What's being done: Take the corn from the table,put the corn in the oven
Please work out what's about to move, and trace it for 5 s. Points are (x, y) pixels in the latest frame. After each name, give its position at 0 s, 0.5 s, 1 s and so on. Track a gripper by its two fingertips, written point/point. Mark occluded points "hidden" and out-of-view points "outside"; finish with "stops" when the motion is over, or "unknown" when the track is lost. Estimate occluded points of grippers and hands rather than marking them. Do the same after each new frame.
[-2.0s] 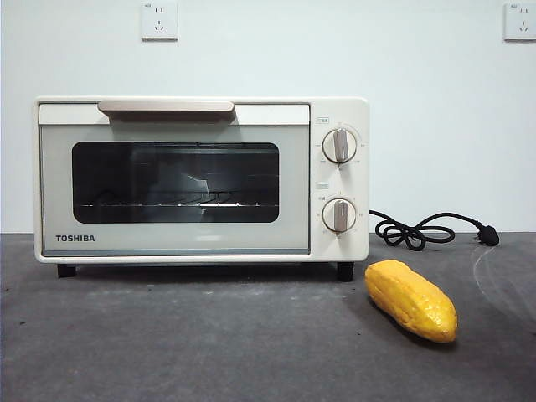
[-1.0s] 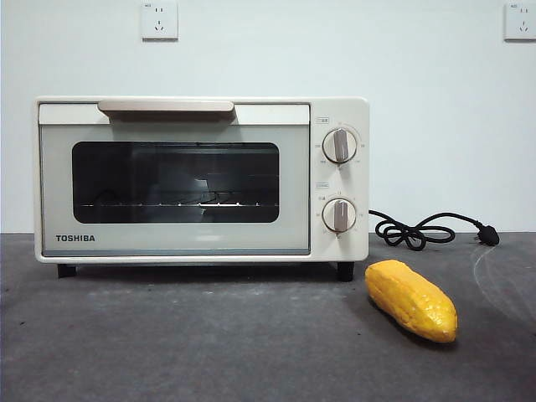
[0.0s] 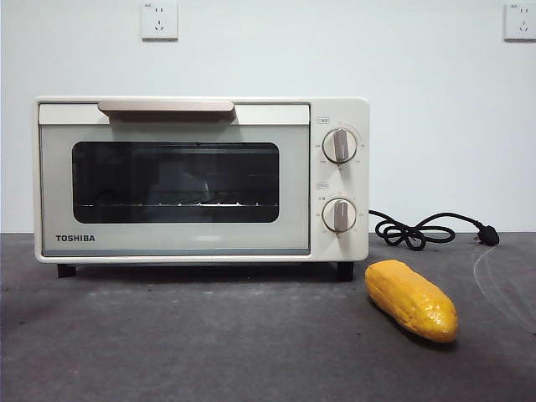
yellow corn cob: (411, 301) (411, 301) (411, 301) (411, 301) (411, 301) (411, 301) (412, 301) (416, 298) (410, 257) (392, 119) (390, 33)
right gripper: outside outside outside outside (374, 155)/(454, 183) (366, 255)/(449, 270) (374, 290)/(448, 296) (395, 290)/(434, 283) (390, 247)/(428, 240) (373, 102)/(418, 101) (372, 9)/(423, 13)

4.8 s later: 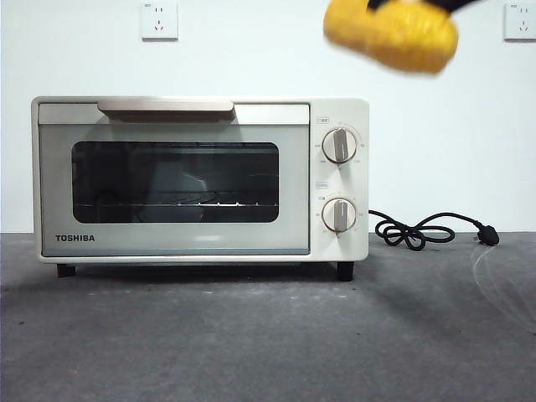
yellow corn cob: (390, 33) hidden hidden hidden hidden hidden hidden hidden hidden (110, 96) (141, 148)
oven door with glass window: (174, 179) (174, 179) (174, 179) (173, 179) (169, 179) (165, 227) (163, 270) stops
left gripper: outside outside (160, 84)/(164, 81) (159, 102)/(163, 99) (161, 111)/(165, 108) (145, 161)/(151, 157) (151, 150)/(159, 146) outside outside outside outside
right gripper: (372, 9)/(423, 13) outside outside outside outside outside outside outside outside (105, 106)/(125, 81) (138, 161)/(152, 135)

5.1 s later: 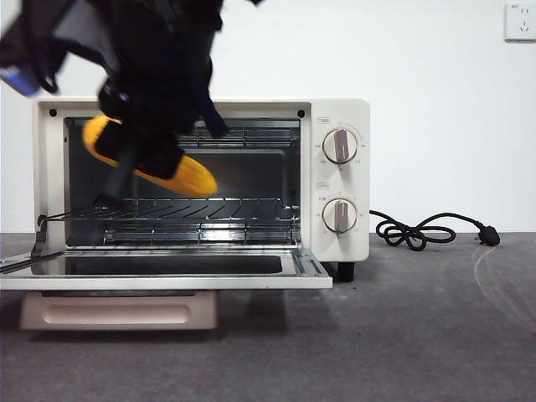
yellow corn cob: (149, 158) (203, 174) (201, 188) (201, 193) stops
right gripper: (146, 171)/(159, 145) (198, 186)/(211, 161) (195, 203)/(209, 171) (187, 211)/(207, 168) (146, 199)/(177, 141) (67, 116)/(118, 34) outside outside outside outside outside

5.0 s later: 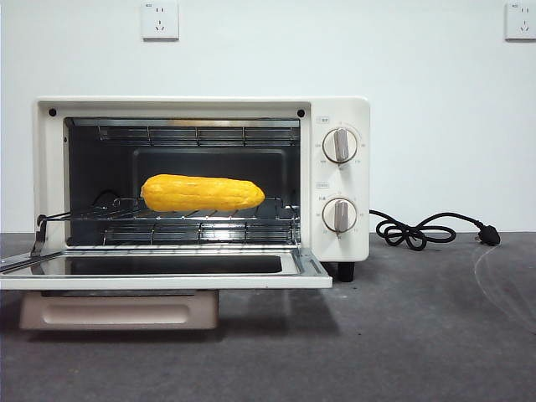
yellow corn cob: (202, 193) (202, 193) (205, 190) (213, 180) (217, 188) stops
oven door with glass window: (163, 272) (163, 272) (165, 245) (170, 179) (174, 179) stops
left gripper: outside outside outside (33, 172)/(33, 168) (74, 117)/(75, 114) (64, 7)/(63, 2) outside outside outside outside outside

